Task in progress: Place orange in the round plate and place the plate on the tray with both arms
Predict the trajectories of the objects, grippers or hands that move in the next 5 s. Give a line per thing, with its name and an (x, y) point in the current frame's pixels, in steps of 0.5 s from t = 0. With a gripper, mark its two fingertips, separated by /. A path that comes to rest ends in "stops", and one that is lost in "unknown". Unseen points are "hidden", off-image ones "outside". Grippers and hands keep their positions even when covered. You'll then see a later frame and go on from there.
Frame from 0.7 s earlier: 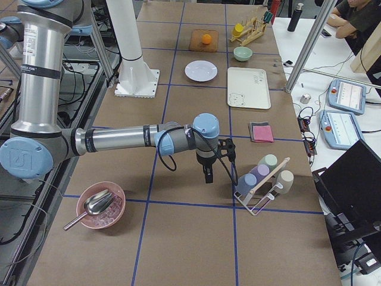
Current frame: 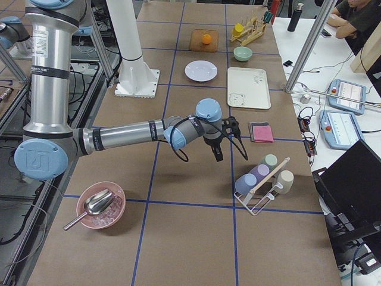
orange: (207, 39) (207, 39) (207, 39) (207, 39) (207, 39) (207, 39) (207, 43) (208, 47) (208, 53) (206, 62) (203, 69)
left gripper: (220, 161)/(220, 159) (214, 108)/(214, 107) (205, 91)/(205, 89) (196, 80)/(196, 78) (191, 75)/(191, 72) (191, 75)/(191, 71) (192, 75)/(192, 71) (193, 76)/(193, 72) stops
right gripper: outside (213, 7)/(213, 4) (212, 17)/(212, 14) (210, 30)/(210, 26) (209, 38)/(209, 34) (209, 42)/(209, 37) (209, 46)/(209, 41) (211, 50)/(211, 45) (211, 55)/(211, 50) (208, 63)/(208, 58) (206, 68)/(206, 64)

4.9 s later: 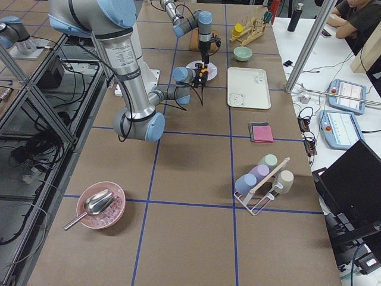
orange: (204, 69) (203, 67) (202, 66) (202, 64) (217, 60) (232, 59) (248, 76) (250, 81) (248, 82) hidden hidden
white round plate: (201, 71) (201, 69) (202, 68) (203, 66) (218, 63) (233, 61) (245, 77) (246, 83) stops
left gripper: (195, 78)/(195, 74) (195, 75)/(195, 72) (196, 72)/(196, 69) (197, 69)/(197, 67) (211, 64)/(211, 62) (224, 61)/(225, 60) (236, 76)/(236, 74) (237, 79)/(239, 77) (232, 79)/(234, 75) (237, 94)/(239, 90) (243, 111)/(245, 108)
right gripper: (206, 70)/(206, 65) (209, 61)/(209, 57) (212, 53)/(212, 48) (215, 45)/(215, 41) (217, 39)/(217, 35) (219, 34)/(219, 30) (219, 33)/(219, 30) (219, 33)/(219, 30) (219, 33)/(219, 29) (218, 24)/(218, 21) (217, 14)/(217, 11)

